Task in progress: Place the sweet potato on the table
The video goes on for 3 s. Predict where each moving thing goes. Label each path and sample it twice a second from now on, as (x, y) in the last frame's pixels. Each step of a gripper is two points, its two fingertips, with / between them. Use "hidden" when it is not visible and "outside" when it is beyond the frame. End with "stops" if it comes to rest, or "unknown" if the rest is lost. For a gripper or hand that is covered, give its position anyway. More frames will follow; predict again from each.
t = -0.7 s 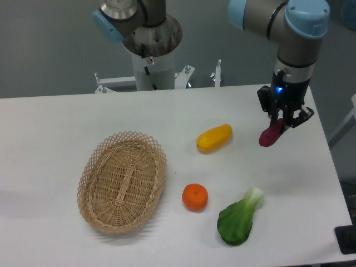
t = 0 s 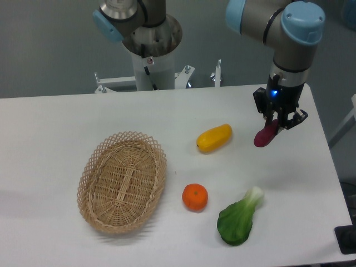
purple sweet potato: (266, 133) (259, 138) (258, 140) (257, 143) stops
black robot gripper: (268, 123)/(279, 130) (261, 129)/(271, 135) (258, 130)/(271, 138) (255, 131)/(270, 141) (265, 121)/(283, 133) (285, 103)/(309, 118) (305, 84)/(335, 103)

